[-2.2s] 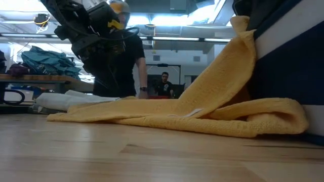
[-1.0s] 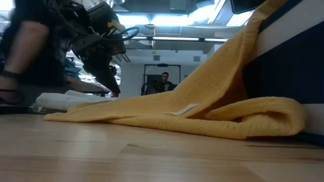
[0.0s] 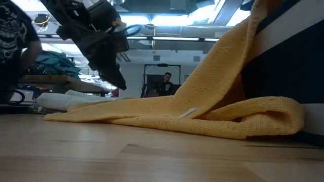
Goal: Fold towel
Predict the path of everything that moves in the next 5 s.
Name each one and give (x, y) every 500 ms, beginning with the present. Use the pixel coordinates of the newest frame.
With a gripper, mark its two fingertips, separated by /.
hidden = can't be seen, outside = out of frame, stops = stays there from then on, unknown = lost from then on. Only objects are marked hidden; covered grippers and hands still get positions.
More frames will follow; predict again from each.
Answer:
yellow towel: (213, 93) (202, 94) (189, 105) (193, 119) (195, 122) (189, 122) (185, 122) (182, 121) (176, 120) stops
robot's left gripper: (125, 89)/(124, 85) (108, 116)/(104, 115) (22, 122)/(16, 115) (52, 121)/(45, 111) (62, 111)/(56, 100) (17, 119)/(8, 116) outside outside (27, 83)/(14, 68) (23, 63)/(9, 49) (35, 67)/(24, 55)
robot's right gripper: outside/(241, 10) outside/(236, 13) outside/(234, 13) outside/(233, 13) outside/(233, 13) outside/(233, 13) outside/(233, 13) outside/(222, 26) outside/(179, 24) outside outside

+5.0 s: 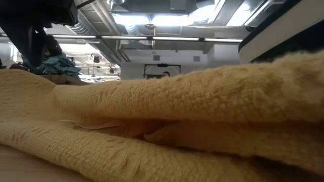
navy and white striped basket: (286, 73) (284, 74) (281, 75) (275, 82) (268, 91) (263, 96) stops
robot's left gripper: (35, 67)/(24, 55) (44, 68)/(33, 59) (46, 69)/(36, 59) (51, 67)/(41, 57) (52, 66)/(43, 56) (52, 66)/(43, 57) (49, 69)/(38, 60) (15, 75)/(5, 65) outside outside outside
robot's right gripper: outside outside/(318, 53) (313, 106)/(306, 98) (251, 106)/(254, 97) (222, 92)/(229, 87) (182, 32)/(193, 46) outside/(181, 27) outside/(135, 14) (130, 56)/(153, 87) (160, 93)/(177, 105) (182, 134)/(194, 133)

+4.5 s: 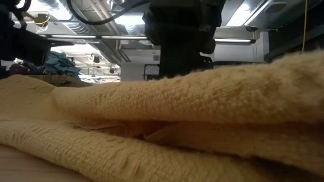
robot's left gripper: outside outside outside outside outside outside (3, 94)/(3, 94) (19, 96)/(19, 96) (19, 97)/(19, 94) (11, 97)/(10, 93) (20, 92)/(19, 88)
robot's right gripper: (160, 93)/(177, 105) (182, 134)/(194, 133) (193, 140)/(201, 136) (204, 142)/(209, 137) (204, 143)/(209, 137) (208, 145)/(212, 138) (214, 147)/(214, 139) (213, 147)/(214, 139) (227, 153)/(221, 141) (210, 125)/(210, 118) (199, 107)/(204, 116)

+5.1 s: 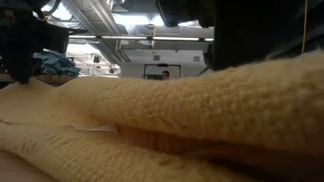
yellow towel: (172, 123) (167, 131) (170, 127) (172, 125) (173, 123) (166, 128) (160, 127) (159, 126) (159, 126) (177, 127) (177, 127)
robot's left gripper: (25, 90)/(24, 86) (45, 86)/(45, 82) (36, 85)/(35, 80) (36, 84)/(34, 80) (43, 84)/(42, 80) (11, 90)/(8, 83) (70, 86)/(72, 79) (77, 109)/(80, 103) (89, 107)/(89, 106) (101, 107)/(101, 107) (99, 106)/(100, 104)
robot's right gripper: (213, 118)/(213, 123) (256, 170)/(246, 153) (234, 165)/(232, 152) (242, 112)/(237, 125) (265, 159)/(256, 163) outside outside outside outside stops

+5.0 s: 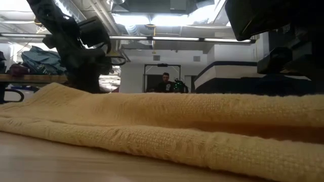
yellow towel: (177, 127) (176, 126) (174, 124) (170, 119) (170, 119) (170, 119) (170, 119) (170, 119) (170, 119) (172, 121) (174, 121)
robot's left gripper: (99, 106)/(100, 104) (67, 102)/(72, 92) (33, 104)/(36, 96) (28, 108)/(28, 101) (41, 65)/(37, 53) (77, 49)/(73, 36) (83, 58)/(81, 46) (93, 62)/(93, 52) (110, 45)/(109, 33) (108, 76)/(109, 60) (41, 120)/(36, 108)
robot's right gripper: outside outside outside (299, 56)/(297, 57) (280, 40)/(281, 40) outside (272, 0)/(272, 1) (272, 42)/(272, 44) (279, 50)/(279, 53) (321, 42)/(323, 59) outside

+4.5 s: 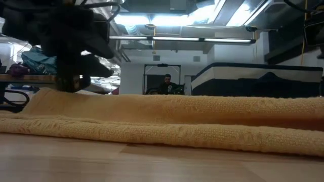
robot's left gripper: (108, 76)/(109, 60) (41, 120)/(36, 108) (39, 107)/(32, 91) (32, 119)/(25, 106) (31, 120)/(25, 107) (31, 120)/(25, 107) (22, 120)/(16, 107) outside outside (18, 4)/(16, 0) outside
robot's right gripper: (321, 42)/(323, 59) outside outside outside outside outside outside (309, 120)/(310, 122) outside outside outside

